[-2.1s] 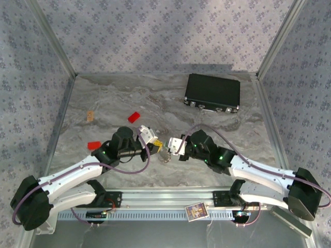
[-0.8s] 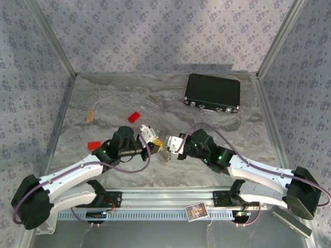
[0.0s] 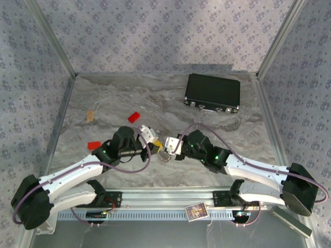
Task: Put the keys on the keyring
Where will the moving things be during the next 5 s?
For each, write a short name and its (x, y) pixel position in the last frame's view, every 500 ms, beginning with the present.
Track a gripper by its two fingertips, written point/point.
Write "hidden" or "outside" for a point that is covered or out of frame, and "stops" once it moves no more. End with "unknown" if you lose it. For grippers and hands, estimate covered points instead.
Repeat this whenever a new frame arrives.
robot's right gripper: (165, 143)/(165, 143) (166, 140)/(166, 140) (165, 142)/(165, 142) (166, 141)/(166, 141) (165, 142)/(165, 142) (165, 141)/(165, 141) (165, 141)/(165, 141) (164, 142)/(165, 142) (164, 144)/(164, 144) (169, 150)/(171, 143) (170, 146)/(171, 142)

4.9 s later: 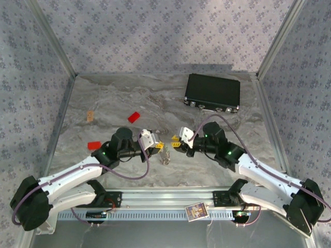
robot's right gripper: (171, 143)/(172, 140) (169, 147)/(170, 143) (167, 148)/(168, 145) (167, 147)/(168, 144) (167, 148)/(167, 148) (171, 150)/(171, 145) (169, 149)/(170, 146) (167, 151)/(167, 148) (167, 150)/(167, 150) (167, 148)/(167, 147) (167, 149)/(167, 146)

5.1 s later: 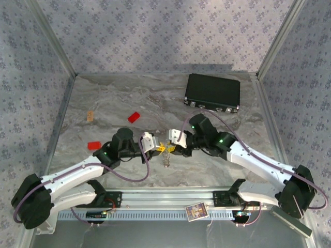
robot's right gripper: (168, 149)/(168, 145) (167, 148)/(168, 145) (167, 148)/(167, 148) (166, 148)/(166, 148) (168, 150)/(168, 143) (171, 154)/(173, 146) (169, 153)/(169, 153) (168, 154)/(168, 154) (170, 152)/(171, 147) (167, 151)/(167, 150) (169, 151)/(169, 151)

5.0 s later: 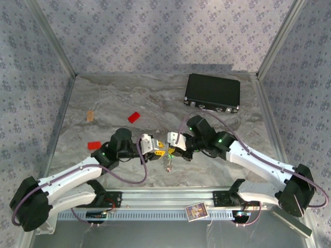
robot's right gripper: (169, 151)/(169, 151) (169, 151)/(169, 151) (169, 151)/(169, 151) (168, 153)/(169, 149) (167, 150)/(167, 150) (167, 150)/(167, 150) (170, 150)/(171, 144) (171, 151)/(172, 147) (171, 151)/(171, 151) (172, 152)/(173, 146) (169, 149)/(169, 149)

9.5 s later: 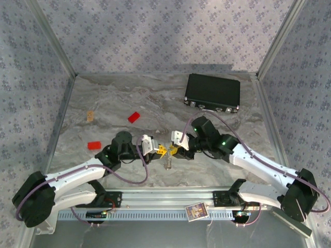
key with green tag: (170, 150) (170, 151) (170, 152) (171, 154) stops

